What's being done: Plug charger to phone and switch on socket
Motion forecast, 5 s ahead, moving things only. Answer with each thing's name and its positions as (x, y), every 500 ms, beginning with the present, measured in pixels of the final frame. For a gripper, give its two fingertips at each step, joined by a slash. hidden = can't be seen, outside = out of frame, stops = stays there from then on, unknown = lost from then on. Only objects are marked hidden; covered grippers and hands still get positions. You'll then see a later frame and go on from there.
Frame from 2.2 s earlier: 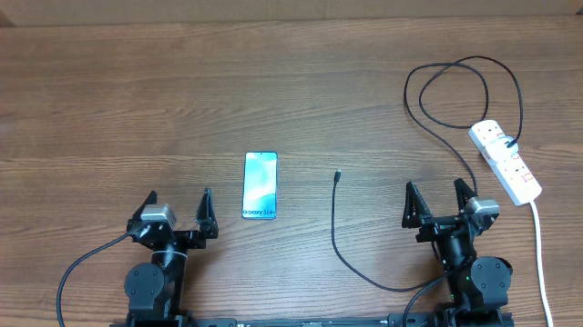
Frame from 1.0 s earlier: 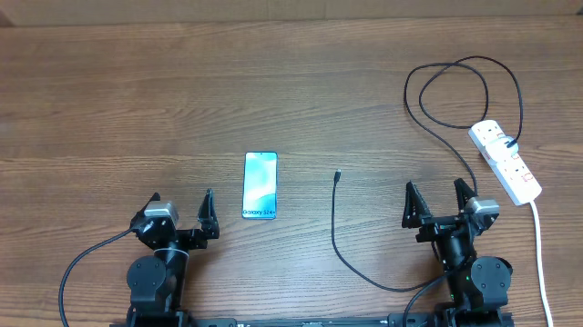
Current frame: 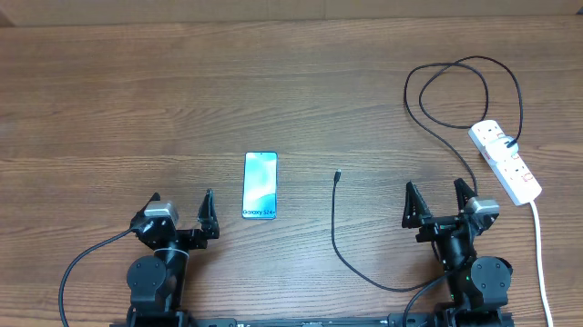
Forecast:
robot's left gripper: (155, 196)/(202, 192) (156, 195)/(202, 192) (158, 198)/(206, 196) (147, 193)/(200, 193) (141, 171)/(196, 170) (163, 130)/(218, 132) (215, 140)/(263, 147) (223, 159)/(268, 160) (230, 182)/(272, 183) (231, 189)/(272, 187) (238, 190)/(276, 188)

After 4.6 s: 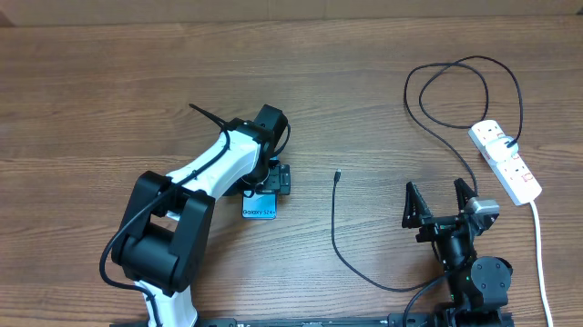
Galaxy phone with blue screen: (260, 185) (260, 185) (260, 185) (260, 185) (262, 185) (263, 185) (263, 185) (263, 181) (263, 177) (267, 177) (277, 184)
robot's left gripper: (233, 189)/(273, 187) (239, 189)/(276, 188) (238, 187)/(276, 187) (239, 185)/(276, 186) (239, 185)/(275, 186) (243, 185)/(270, 184) (243, 185)/(270, 184) (242, 189)/(268, 188) (245, 180)/(271, 179) (245, 180)/(273, 179) (260, 190)/(288, 187)

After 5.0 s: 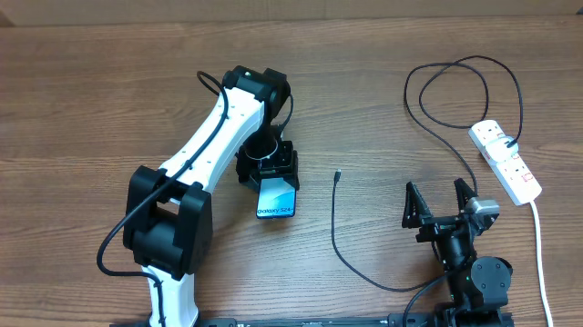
Galaxy phone with blue screen: (277, 184) (279, 186) (281, 187) (282, 187) (282, 187) (282, 187) (283, 187) (285, 186) (277, 166) (270, 146) (262, 131)
robot's left gripper: (260, 190)/(288, 187) (259, 192)/(286, 184) (264, 195)/(289, 184) (270, 194)/(294, 181) (270, 194)/(294, 181) (270, 194)/(294, 181) (271, 194)/(295, 181) (273, 193)/(297, 180) (260, 172)/(285, 164) (258, 153)/(282, 142) (232, 125)/(253, 109)
robot's right gripper: (412, 185)/(457, 181) (412, 185)/(457, 181) (412, 185)/(457, 181) (412, 185)/(457, 181) (412, 185)/(457, 181) (412, 185)/(457, 181) (412, 184)/(457, 181) (412, 185)/(457, 181) (412, 185)/(457, 181) (408, 185)/(451, 180) (384, 203)/(405, 191)

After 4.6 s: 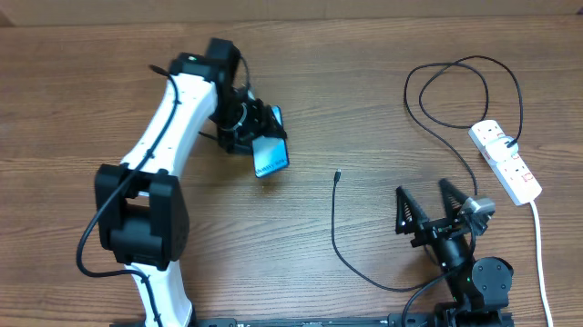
Galaxy phone with blue screen: (269, 142) (260, 129) (252, 116) (243, 103) (258, 94) (271, 92) (283, 98) (296, 102) (306, 105) stops
robot's left gripper: (252, 148)/(275, 136) (232, 121)/(253, 105) (232, 107)/(254, 90) (231, 113)/(254, 98) (251, 106)/(276, 91) (253, 101)/(275, 81) (274, 106)/(297, 87) (294, 112)/(318, 94) stops
robot's right gripper: (400, 190)/(439, 181) (385, 204)/(404, 190) (379, 201)/(409, 190) (359, 174)/(392, 168) (308, 154)/(327, 146) (293, 130)/(320, 132) (295, 110)/(316, 116) (302, 105)/(315, 111) (306, 104)/(315, 108) (309, 108)/(313, 110) (310, 109)/(311, 110)

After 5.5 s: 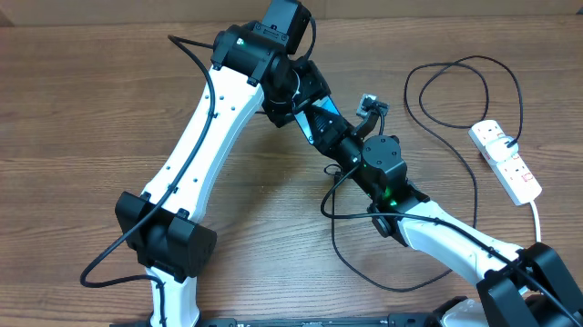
Galaxy phone with blue screen: (309, 107) (299, 135) (267, 168) (261, 172) (263, 176) (265, 173) (264, 165) stops
robot's left gripper: (296, 116)/(322, 96) (218, 100)/(257, 68) (96, 149)/(144, 103) (98, 180)/(147, 134) (143, 264)/(178, 220) (216, 220)/(231, 177) (230, 196)/(238, 155) (255, 175)/(261, 138) (261, 169)/(264, 150) (260, 165)/(262, 153) (260, 162)/(261, 157)
robot's right gripper: (310, 110)/(311, 110) (302, 140)/(303, 141) (276, 170)/(276, 170) (271, 173)/(271, 173) (273, 179)/(273, 180) (274, 176)/(274, 176) (273, 168)/(273, 168) stops

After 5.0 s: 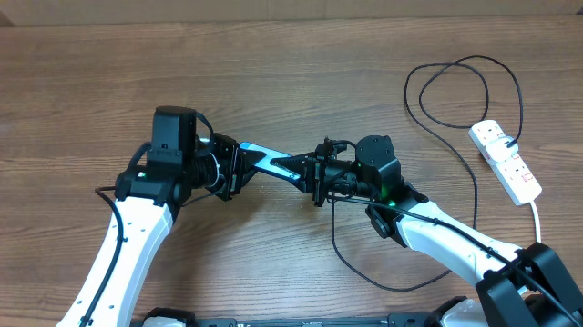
Galaxy phone with blue screen: (264, 161) (264, 159) (267, 168) (271, 176) (271, 175) (270, 158) (264, 151) (260, 149) (260, 149) (258, 140) (254, 125)
robot's left gripper: (260, 162)/(261, 157) (261, 158)/(261, 158) (240, 152)/(240, 152) (262, 167)/(262, 167) (266, 171)/(266, 171) (267, 146)/(267, 146) (255, 141)/(255, 141) (255, 140)/(255, 140) (255, 140)/(255, 140) (254, 128)/(254, 128) (252, 107)/(252, 107)
robot's right gripper: (274, 165)/(274, 165) (275, 162)/(275, 165) (275, 162)/(280, 194) (290, 174)/(314, 189) (340, 170)/(375, 182) (335, 179)/(364, 182) (337, 179)/(359, 181) (339, 183)/(343, 183) (354, 193)/(354, 193) (342, 166)/(342, 166) (312, 205)/(312, 205)

